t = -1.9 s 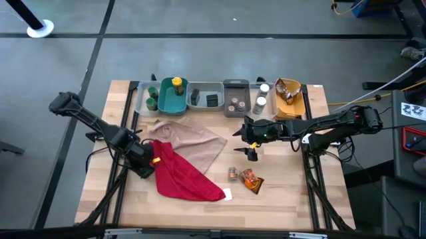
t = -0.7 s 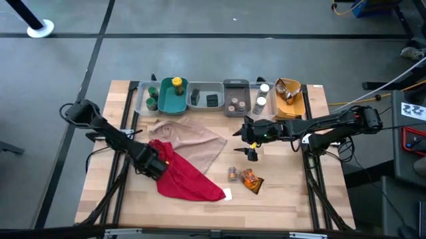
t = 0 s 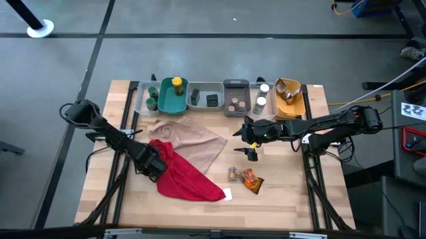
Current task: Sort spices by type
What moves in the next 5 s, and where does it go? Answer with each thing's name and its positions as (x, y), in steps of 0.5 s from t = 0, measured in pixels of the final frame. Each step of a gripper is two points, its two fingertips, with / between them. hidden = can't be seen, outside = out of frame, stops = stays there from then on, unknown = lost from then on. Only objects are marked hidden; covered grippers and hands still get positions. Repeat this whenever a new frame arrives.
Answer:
small orange packet: hidden hidden hidden hidden hidden hidden hidden hidden (190, 147) (202, 146) (215, 145)
robot's left gripper: (145, 170)/(146, 171) (140, 170)/(144, 174) (141, 164)/(145, 168) (143, 161)/(148, 167) (139, 157)/(147, 163) (143, 157)/(145, 159) (149, 163)/(149, 163) (161, 165)/(161, 165) (193, 153)/(193, 153) (217, 152)/(217, 152) (219, 149)/(219, 149)
robot's right gripper: (234, 149)/(233, 136) (234, 149)/(233, 136) (234, 149)/(233, 136) (234, 149)/(233, 136) (234, 149)/(233, 136) (234, 149)/(233, 136) (234, 149)/(233, 136) (232, 150)/(231, 137) (225, 146)/(223, 132) (225, 152)/(221, 137) (220, 154)/(217, 141)

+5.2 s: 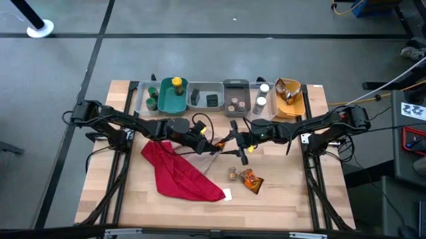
small orange packet: (220, 145) (222, 142) (244, 122) (264, 98) hidden hidden hidden hidden hidden hidden (284, 104)
robot's left gripper: (219, 150)/(219, 150) (219, 148)/(219, 150) (218, 139)/(219, 145) (218, 135)/(219, 141) (217, 136)/(218, 143) (217, 136)/(218, 143) (217, 136)/(218, 143) (217, 136)/(218, 143) (217, 136)/(218, 143) (217, 141)/(217, 148) (216, 141)/(216, 149)
robot's right gripper: (220, 152)/(218, 143) (220, 148)/(219, 147) (234, 130)/(234, 129) (264, 96)/(265, 95) (284, 90)/(285, 89) (283, 94)/(284, 94) (282, 97)/(283, 97) (280, 98)/(285, 96) (280, 96)/(286, 93) (268, 122)/(270, 120) (264, 146)/(266, 141)

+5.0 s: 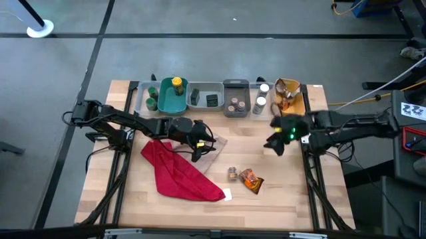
robot's right gripper: (264, 146)/(266, 141) (256, 169)/(259, 163) (254, 181)/(258, 174) (252, 183)/(256, 176) (252, 178)/(252, 178) (264, 164)/(264, 163) (273, 130)/(273, 129) (285, 101)/(285, 101) (305, 98)/(305, 97) (307, 107)/(307, 106) (302, 110)/(304, 107)

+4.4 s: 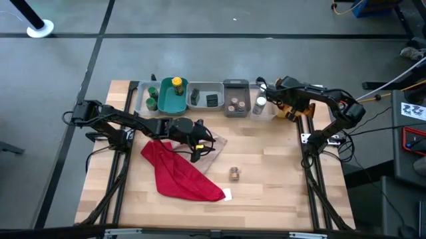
robot's left gripper: (216, 141)/(215, 149) (216, 141)/(215, 149) (216, 141)/(215, 149) (216, 145)/(215, 153) (215, 147)/(214, 155) (212, 139)/(211, 147) (206, 129)/(206, 136) (203, 139)/(202, 146) (200, 150)/(198, 158) (198, 155)/(196, 162) (198, 155)/(196, 163)
robot's right gripper: (308, 106)/(308, 106) (302, 110)/(304, 107) (304, 104)/(307, 99) (293, 106)/(297, 102) (287, 116)/(291, 112) (266, 135)/(270, 132) (228, 150)/(232, 148) (227, 160)/(233, 158) (228, 167)/(236, 166) (228, 171)/(236, 170) (228, 172)/(236, 172)

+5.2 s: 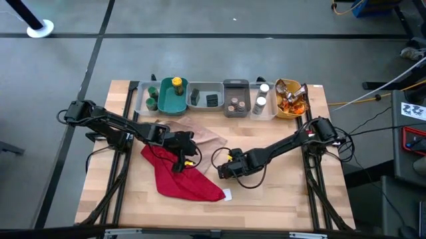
robot's left gripper: (198, 155)/(196, 162) (201, 150)/(200, 157) (201, 131)/(201, 139) (200, 115)/(201, 123) (198, 107)/(199, 114) (197, 105)/(198, 112) (197, 105)/(198, 112) (197, 105)/(198, 112) (197, 105)/(198, 112) (182, 94)/(184, 102) (169, 104)/(171, 111)
robot's right gripper: (227, 172)/(234, 171) (224, 161)/(230, 158) (225, 123)/(232, 120) (230, 86)/(237, 84) (228, 81)/(235, 79) (227, 86)/(233, 83) (226, 87)/(232, 85) (226, 88)/(233, 85) (226, 88)/(233, 85) (228, 79)/(235, 75) (256, 85)/(263, 80)

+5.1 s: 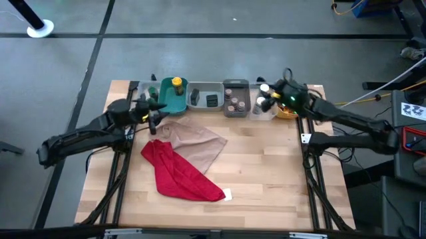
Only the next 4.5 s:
robot's right gripper: (261, 90)/(268, 85) (272, 107)/(276, 102) (268, 121)/(270, 115) stops

